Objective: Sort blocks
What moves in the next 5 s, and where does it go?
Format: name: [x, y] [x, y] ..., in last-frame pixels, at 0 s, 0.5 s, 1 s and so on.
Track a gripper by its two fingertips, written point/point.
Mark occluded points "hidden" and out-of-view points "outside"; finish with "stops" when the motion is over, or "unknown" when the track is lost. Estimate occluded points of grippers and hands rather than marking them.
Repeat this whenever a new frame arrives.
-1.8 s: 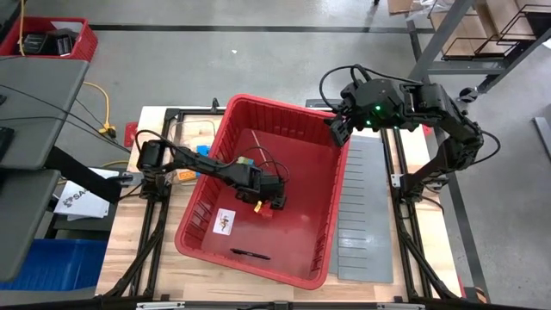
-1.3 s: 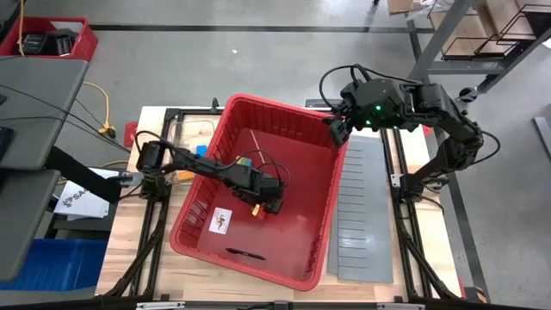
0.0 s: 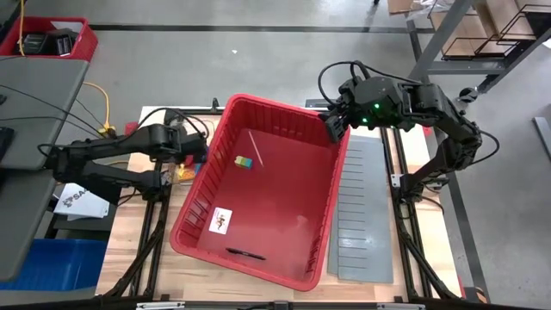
yellow, green and blue block: [244, 162] [246, 163] [246, 163] [246, 163] [246, 163] [245, 162] [245, 160] [229, 157] [197, 153] [192, 155] hidden
robot's left gripper: [177, 156]/[195, 156] [195, 130]/[216, 133] [238, 128]/[235, 150] [247, 148]/[242, 167] [249, 149]/[244, 167] [248, 157]/[244, 174] [248, 168]/[247, 175] [220, 140]/[224, 147] [184, 145]/[192, 149] [193, 147]/[206, 151] [193, 165]/[200, 169]
robot's right gripper: [318, 116]/[326, 109] [318, 117]/[326, 109] [318, 116]/[326, 110] [318, 116]/[326, 110] [318, 117]/[326, 109] [320, 116]/[328, 108] [320, 116]/[328, 108] [318, 114]/[326, 106] [313, 113]/[321, 107] [292, 132]/[299, 125] [269, 156]/[270, 154]

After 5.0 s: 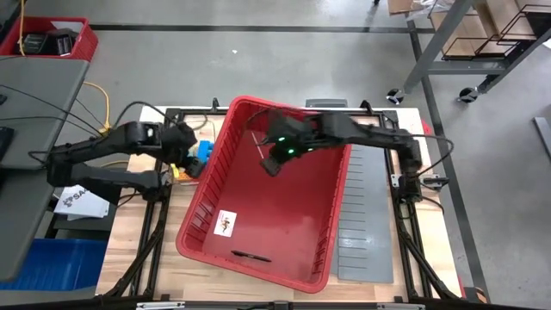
red plastic bin: [271, 193] [287, 196] [294, 195] stops
thin pink stick: [260, 150] [264, 155] [263, 158] [264, 161] [264, 163] [266, 153] [258, 127] [248, 123] [238, 124] [224, 125] [189, 131]
black pen: [251, 256] [274, 263] [288, 264] stops
white picture card: [225, 223] [242, 234] [252, 240] stops
grey ribbed lid: [359, 209] [365, 209] [371, 209] stops
robot's left gripper: [193, 165]/[200, 169] [217, 187]/[218, 188] [222, 191]/[222, 191] [222, 193]/[222, 193] [222, 193]/[222, 193] [221, 178]/[221, 178] [200, 135]/[202, 138] [215, 103]/[211, 115] [241, 110]/[237, 119] [237, 116]/[237, 116] [187, 117]/[187, 117]
robot's right gripper: [269, 156]/[270, 154] [261, 159]/[266, 156] [263, 165]/[271, 159] [262, 172]/[270, 167] [269, 173]/[271, 172] [276, 170]/[276, 170] [277, 154]/[277, 154] [246, 123]/[246, 123] [240, 147]/[240, 147] [240, 146]/[240, 146] [246, 138]/[252, 128]

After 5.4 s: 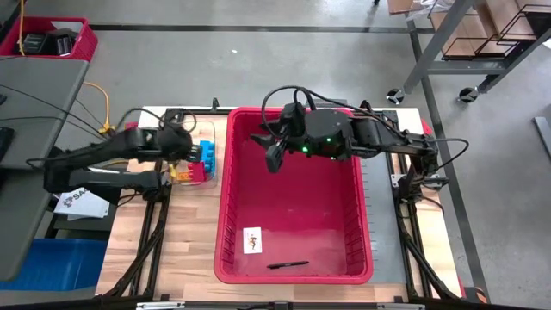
red plastic bin: [294, 195] [294, 195] [294, 195] [294, 195] [294, 195] [294, 195] [294, 195] [293, 196] [292, 197] [292, 196] [292, 171]
thin pink stick: [193, 153] [195, 171] [203, 175] stops
black pen: [288, 264] [288, 264] [288, 264] [288, 264] [288, 264] [288, 264] [288, 264] [288, 265] [288, 266] [288, 265] [286, 226]
white picture card: [252, 240] [252, 240] [252, 240] [252, 240] [252, 240] [254, 240] [255, 239] [256, 239] [254, 241] [253, 239] [254, 216]
robot's left gripper: [187, 147]/[188, 148] [195, 153]/[201, 153] [199, 141]/[209, 142] [211, 149]/[216, 151] [204, 192]/[210, 195] [207, 231]/[211, 236] [219, 245]/[219, 245] [221, 245]/[221, 245] [222, 243]/[222, 243] stops
robot's right gripper: [250, 138]/[257, 128] [262, 153]/[269, 143] [284, 193]/[288, 183] [268, 227]/[266, 217] [265, 244]/[263, 234] [257, 244]/[255, 234] [257, 237]/[257, 227] [254, 230]/[255, 220] [259, 238]/[260, 229] [260, 236]/[260, 236] [257, 194]/[257, 194]

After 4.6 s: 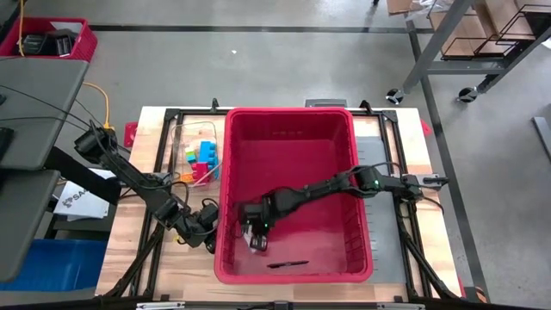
red plastic bin: [292, 195] [292, 164] [292, 164] [293, 166] [293, 172] [294, 176] stops
black pen: [288, 264] [285, 217] [285, 217] [285, 219] [287, 226] [288, 231] stops
white picture card: [253, 239] [255, 210] [256, 210] [256, 211] [256, 216] stops
robot's left gripper: [222, 239]/[222, 239] [222, 239]/[222, 239] [222, 242]/[222, 242] [220, 239]/[220, 239] [222, 236]/[222, 236] [221, 239]/[221, 239] [220, 242]/[220, 242] [212, 247]/[212, 247] [208, 246]/[208, 246] [208, 233]/[208, 233] [210, 236]/[210, 236]
robot's right gripper: [259, 229]/[259, 229] [256, 191]/[256, 191] [281, 204]/[281, 204] [293, 246]/[293, 246] [267, 236]/[267, 236] [254, 187]/[254, 187] [299, 187]/[299, 187] [291, 176]/[291, 176] [283, 185]/[283, 185] [285, 212]/[285, 205] [295, 237]/[293, 223]

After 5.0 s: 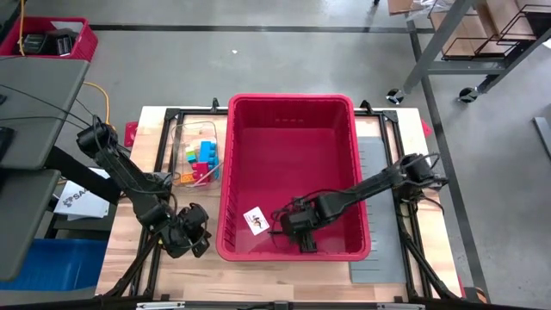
red plastic bin: [293, 177] [293, 177] [292, 164] stops
black pen: [288, 232] [288, 233] hidden [300, 208] [300, 208] [300, 208] [299, 206] [284, 181] [269, 160] [257, 153] [262, 155]
white picture card: [256, 220] [256, 220] [256, 209] stops
robot's left gripper: [210, 236]/[210, 236] [211, 234]/[211, 234] [217, 240]/[217, 240] [218, 244]/[218, 244] [216, 241]/[216, 241] [211, 228]/[211, 228] [207, 231]/[207, 231] [213, 229]/[213, 229] [213, 200]/[213, 200] [192, 150]/[192, 150] [201, 159]/[201, 159]
robot's right gripper: [295, 237]/[293, 223] [299, 235]/[298, 228] [299, 207]/[299, 207] [297, 181]/[297, 181] [290, 199]/[293, 192] [287, 200]/[292, 189] [290, 212]/[296, 203] [292, 204]/[292, 204] [261, 151]/[261, 151] [237, 130]/[237, 130] [257, 152]/[262, 148]

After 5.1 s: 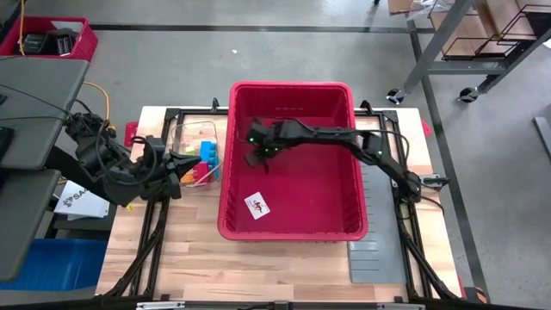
black pen: [263, 155] [263, 157] [266, 154] [272, 146] [221, 120] [208, 138] [208, 153] [208, 169] stops
robot's left gripper: [201, 159]/[201, 159] [203, 159]/[203, 159] [202, 159]/[202, 159] [193, 143]/[193, 143] [182, 126]/[182, 126] [180, 123]/[180, 123] [181, 123]/[181, 123] [195, 146]/[195, 146] [221, 214]/[221, 214] [200, 250]/[200, 250] [219, 236]/[219, 236]
robot's right gripper: [256, 156]/[264, 151] [255, 162]/[266, 158] [267, 171]/[268, 171] [270, 153]/[270, 153] [222, 121]/[222, 121] [207, 137]/[207, 137] [201, 139]/[206, 139] [208, 150]/[211, 144] [276, 187]/[277, 173] [270, 210]/[267, 197] [259, 207]/[259, 194]

